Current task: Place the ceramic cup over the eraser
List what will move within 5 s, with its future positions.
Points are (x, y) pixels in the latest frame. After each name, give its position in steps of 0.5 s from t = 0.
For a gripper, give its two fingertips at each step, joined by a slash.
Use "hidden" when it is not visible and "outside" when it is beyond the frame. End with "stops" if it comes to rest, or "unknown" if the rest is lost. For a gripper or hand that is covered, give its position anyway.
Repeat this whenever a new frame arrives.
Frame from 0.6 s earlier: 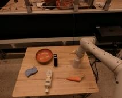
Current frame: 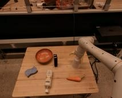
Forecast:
white ceramic cup: (77, 63) (75, 62) (74, 61) (72, 59) (71, 58) (70, 57) (68, 56) (67, 55) (66, 53) (64, 53) (62, 53)
robot's right gripper: (79, 63)/(70, 56) (75, 61)/(72, 59) (74, 60)/(73, 59) (75, 60)/(73, 59) (75, 59)/(73, 58) (73, 56)/(71, 55) (71, 53)/(69, 52) (69, 52)/(67, 51) (66, 51)/(64, 50) (63, 51)/(61, 50) (62, 51)/(59, 50)

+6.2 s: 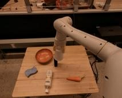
white ceramic cup: (59, 54) (59, 54) (58, 54) (57, 53) (57, 54) (57, 55) (56, 56) (56, 56) stops
robot's right gripper: (59, 52)/(56, 51) (59, 52)/(56, 51) (57, 51)/(56, 50) (56, 50)/(55, 50) (55, 50)/(54, 50) (54, 51)/(53, 51) (55, 52)/(54, 52) (55, 53)/(54, 53) (55, 54)/(54, 54) stops

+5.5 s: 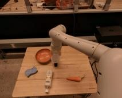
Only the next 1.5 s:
robot's right gripper: (55, 54)/(54, 54) (56, 55)/(52, 54) (58, 55)/(50, 54) (61, 55)/(48, 53)

